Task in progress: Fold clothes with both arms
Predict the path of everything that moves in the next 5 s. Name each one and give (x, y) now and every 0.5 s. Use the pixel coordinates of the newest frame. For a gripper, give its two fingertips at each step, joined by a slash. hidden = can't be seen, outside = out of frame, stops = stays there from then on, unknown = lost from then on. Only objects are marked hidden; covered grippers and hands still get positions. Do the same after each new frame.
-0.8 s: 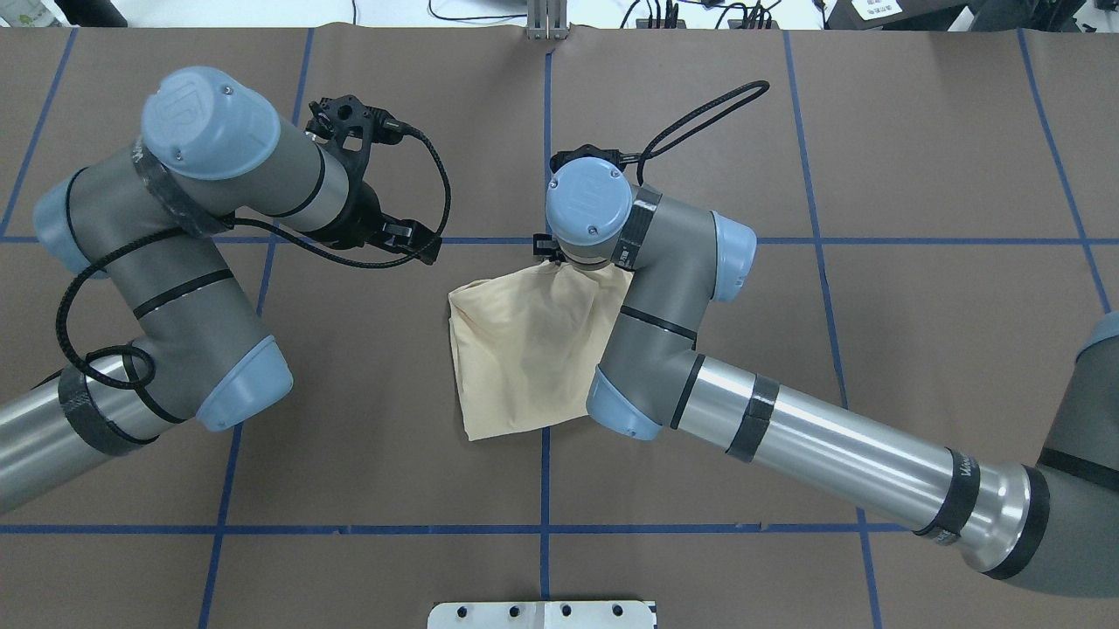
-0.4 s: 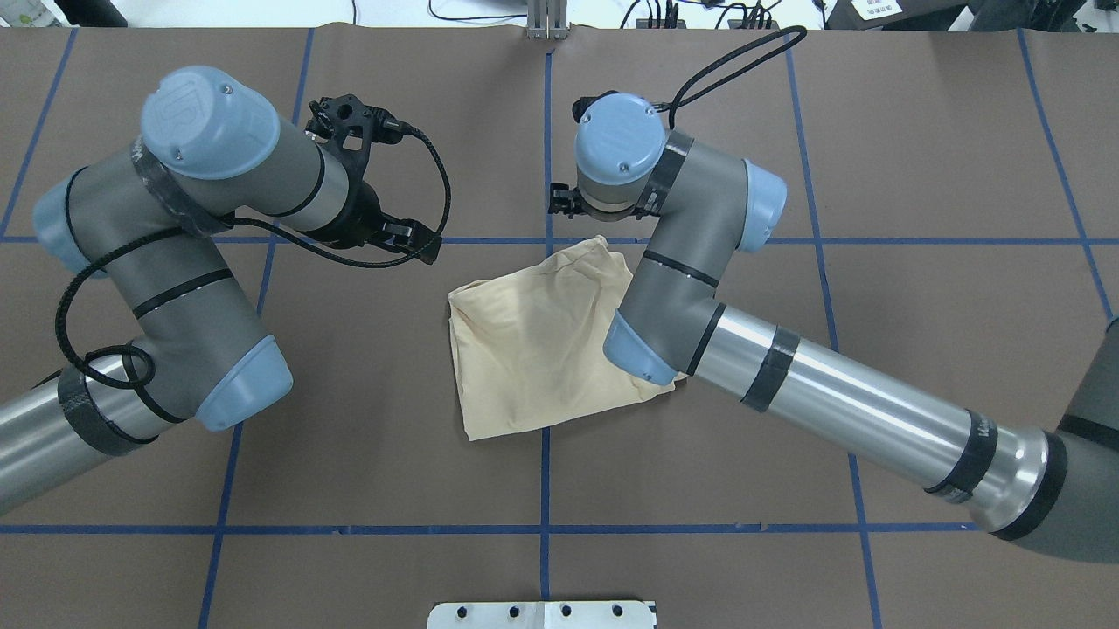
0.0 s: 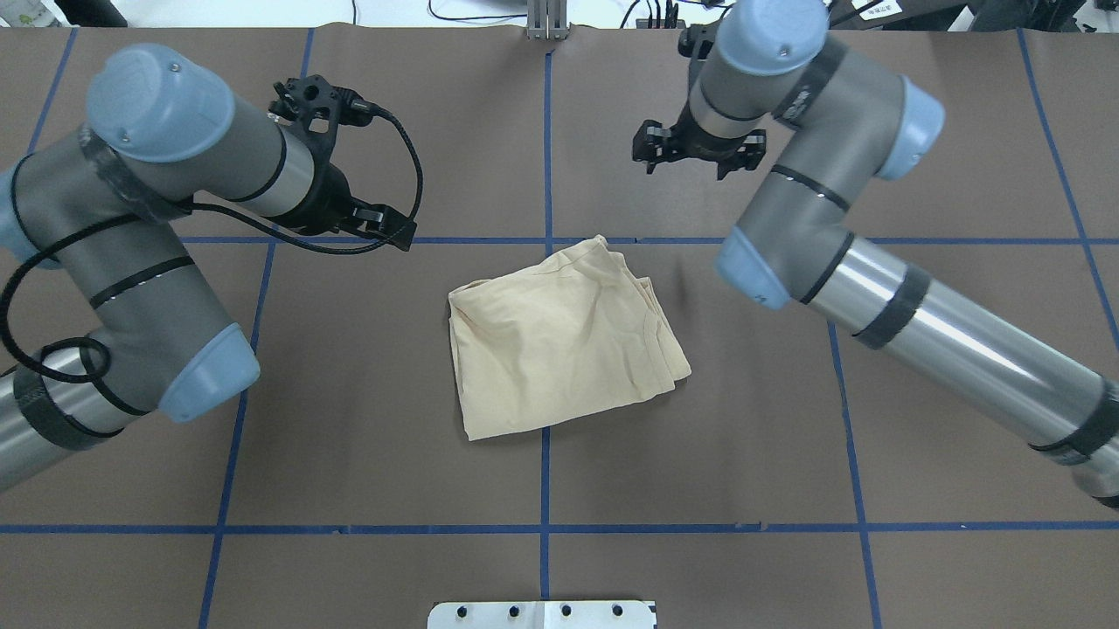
robot's left gripper: (343, 225)/(407, 242) (216, 163)/(278, 194) (2, 109)/(65, 154) outside outside outside outside outside outside stops
robot's right gripper: (653, 168)/(717, 173) (865, 155)/(933, 150) outside outside outside outside stops

